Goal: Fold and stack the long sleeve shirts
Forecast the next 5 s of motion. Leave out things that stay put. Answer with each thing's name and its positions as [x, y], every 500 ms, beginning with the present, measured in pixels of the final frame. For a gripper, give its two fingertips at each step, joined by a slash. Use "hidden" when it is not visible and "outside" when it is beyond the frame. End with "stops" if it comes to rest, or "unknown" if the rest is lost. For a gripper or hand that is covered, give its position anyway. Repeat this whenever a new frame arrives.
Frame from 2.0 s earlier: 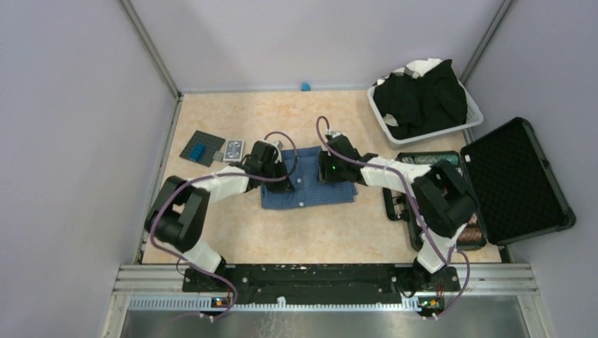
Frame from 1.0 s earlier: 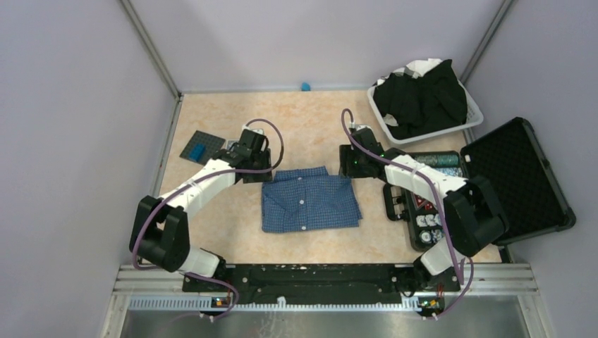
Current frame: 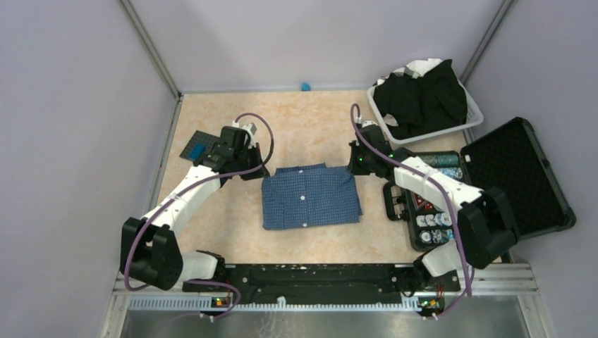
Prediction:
blue checkered shirt: [311, 197] [310, 191] [310, 183] [306, 170] stops
robot's left gripper: [269, 174]/[269, 174] [265, 167]/[265, 167] [264, 162]/[264, 162] [248, 132]/[265, 128] [255, 125]/[272, 120] [274, 158]/[280, 157] [277, 159]/[282, 158] [279, 154]/[285, 153] [302, 175]/[307, 175] [293, 173]/[301, 173] [267, 169]/[271, 169]
robot's right gripper: [350, 168]/[350, 168] [351, 163]/[351, 163] [354, 158]/[354, 158] [347, 128]/[364, 128] [335, 132]/[353, 133] [333, 165]/[343, 166] [341, 173]/[357, 175] [338, 174]/[353, 177] [342, 178]/[347, 180] [347, 182]/[347, 182] [348, 179]/[349, 179]

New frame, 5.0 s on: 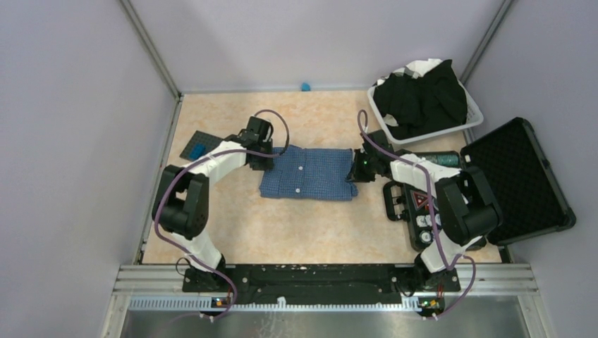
blue checkered shirt: [309, 174] [312, 167] [327, 160] [342, 154] [313, 164] [312, 164] [317, 194] stops
robot's left gripper: [266, 168]/[271, 168] [271, 173]/[273, 173] [308, 174]/[309, 174] [280, 183]/[294, 173] [256, 157]/[275, 150] [300, 162]/[306, 162] [291, 198]/[299, 197] [264, 185]/[273, 182] [269, 184]/[280, 181] [274, 181]/[282, 180] [277, 177]/[277, 177]
robot's right gripper: [348, 179]/[348, 179] [348, 163]/[348, 163] [345, 136]/[346, 136] [306, 135]/[310, 136] [290, 148]/[311, 147] [326, 165]/[335, 165] [340, 198]/[350, 197] [325, 198]/[333, 196] [319, 208]/[332, 205] [331, 190]/[344, 189] [341, 199]/[354, 197]

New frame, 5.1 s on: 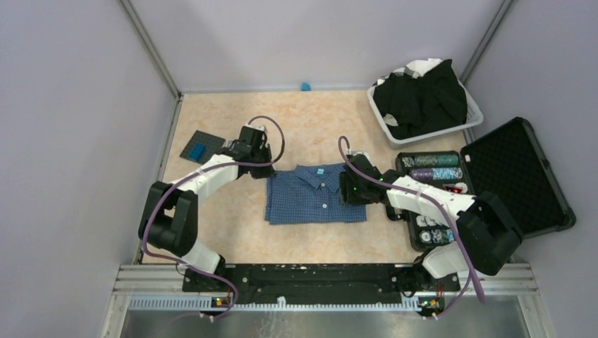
blue checkered shirt: [316, 195] [308, 194] [308, 194] [307, 176] [306, 156] [306, 139] [305, 122] [306, 113] [308, 112] [310, 110] [312, 109]
robot's left gripper: [275, 175]/[275, 175] [267, 181]/[267, 181] [253, 161]/[273, 156] [250, 148]/[272, 143] [254, 147]/[276, 143] [257, 152]/[280, 148] [260, 154]/[282, 150] [264, 153]/[285, 149] [273, 130]/[293, 123] stops
robot's right gripper: [342, 200]/[355, 199] [344, 206]/[359, 204] [305, 200]/[325, 196] [298, 203]/[319, 200] [305, 155]/[325, 155] [311, 122]/[329, 123] [308, 114]/[326, 118] [302, 112]/[320, 119] [316, 104]/[334, 111] [333, 119]/[353, 126] [342, 123]/[362, 129]

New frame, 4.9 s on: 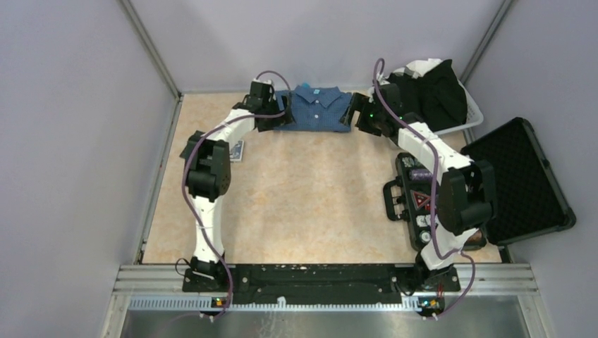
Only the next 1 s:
robot's left gripper: [275, 128]/[295, 122] [293, 144]/[316, 147] [272, 157]/[296, 161]
robot's right gripper: [340, 121]/[361, 127] [353, 137]/[374, 142] [362, 150]/[383, 154]

